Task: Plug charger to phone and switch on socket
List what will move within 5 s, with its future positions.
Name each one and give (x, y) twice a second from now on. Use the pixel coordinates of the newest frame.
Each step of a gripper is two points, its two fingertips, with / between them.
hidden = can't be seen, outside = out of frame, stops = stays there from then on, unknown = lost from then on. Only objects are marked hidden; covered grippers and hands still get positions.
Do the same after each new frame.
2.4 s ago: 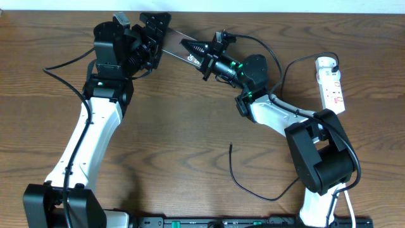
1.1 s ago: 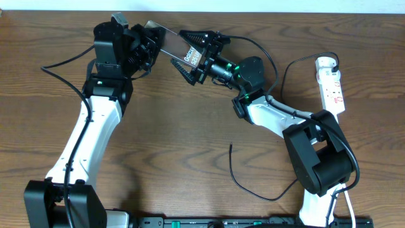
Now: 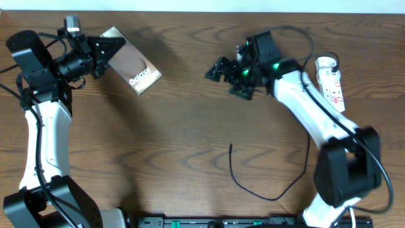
Galaxy smartphone: (131, 60) (139, 91) (144, 106) (143, 108) (143, 108) (143, 108) (143, 108) (143, 109) (142, 109) (143, 106) (143, 104)
black charger cable: (301, 125) (301, 125) (301, 125) (301, 125) (301, 125) (301, 125) (301, 125) (301, 125) (301, 125) (296, 129) (291, 133)
robot's left gripper: (124, 43)/(124, 42) (137, 73)/(138, 73) (143, 87)/(143, 87) stops
robot's right gripper: (208, 76)/(230, 89) (214, 111)/(242, 113) (220, 138)/(245, 140) (219, 152)/(239, 154) (222, 155)/(237, 156) (221, 155)/(237, 157) (218, 156)/(234, 158) (223, 155)/(232, 156) (228, 155)/(228, 155) (210, 101)/(210, 101) (202, 110)/(202, 110)

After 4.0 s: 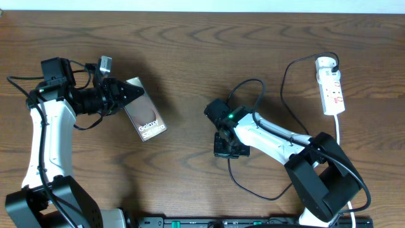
Galaxy smartphone: (142, 109) (143, 106) (143, 104) (144, 100) (144, 97) (147, 95) stops
black charger cable: (301, 125) (296, 129) (291, 133) (285, 136) (281, 137) (278, 138) (276, 138) stops
robot's left gripper: (142, 91)/(142, 91) (142, 91)/(142, 91) (143, 89)/(144, 89) (146, 81)/(146, 81) (145, 77)/(145, 78) (150, 77)/(150, 77) stops
robot's right gripper: (228, 155)/(228, 155) (210, 101)/(210, 101) (202, 110)/(202, 110) (187, 144)/(187, 144) (182, 140)/(182, 140) (175, 141)/(175, 141) (169, 141)/(169, 141) (166, 137)/(166, 137) (166, 136)/(166, 136) (168, 133)/(168, 133) (168, 132)/(168, 132)

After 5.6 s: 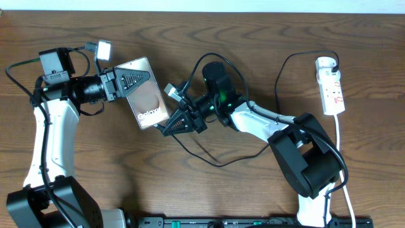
Galaxy smartphone: (143, 93) (143, 93) (128, 79) (124, 73) (123, 72) (123, 72) (124, 72) (130, 72) (136, 72) stops
black charger cable: (271, 139) (271, 139) (271, 139) (286, 132) (295, 121) (297, 118) (297, 118) (288, 121) (278, 125) (270, 128) (277, 127)
robot's left gripper: (148, 74)/(148, 74) (148, 74)/(148, 74) (131, 60)/(131, 60) (123, 52)/(123, 52) (123, 52)/(123, 52) (123, 52)/(123, 52) (123, 52)/(123, 52) (123, 52)/(123, 52) (140, 53)/(140, 53) stops
robot's right gripper: (164, 132)/(164, 132) (164, 132)/(164, 132) (164, 131)/(164, 131) (186, 113)/(186, 113) (233, 129)/(233, 129) (241, 144)/(241, 144) (240, 147)/(240, 147) (195, 105)/(195, 105) (169, 124)/(169, 124) (167, 123)/(167, 123) (171, 117)/(171, 117)

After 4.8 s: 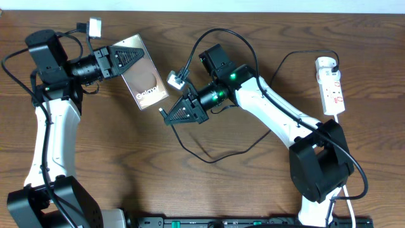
black charger cable: (270, 128) (287, 125) (296, 119) (302, 116) (302, 118) (302, 118) (294, 126) (284, 129) (274, 127) (269, 129) (268, 129)
robot's left gripper: (142, 52)/(142, 52) (134, 50)/(134, 50) (134, 50)/(134, 50) (134, 50)/(134, 50) (134, 50)/(134, 50) (134, 50)/(134, 50) (134, 50)/(134, 50) (134, 50)/(134, 50) (140, 50)/(140, 50) (146, 52)/(146, 53) (156, 55)/(156, 55)
robot's right gripper: (167, 121)/(167, 121) (210, 117)/(210, 117) (238, 152)/(238, 152) (234, 167)/(234, 167) (230, 172)/(230, 172) (229, 172)/(229, 172) (212, 125)/(212, 125) (183, 116)/(183, 116) (170, 122)/(170, 122) stops

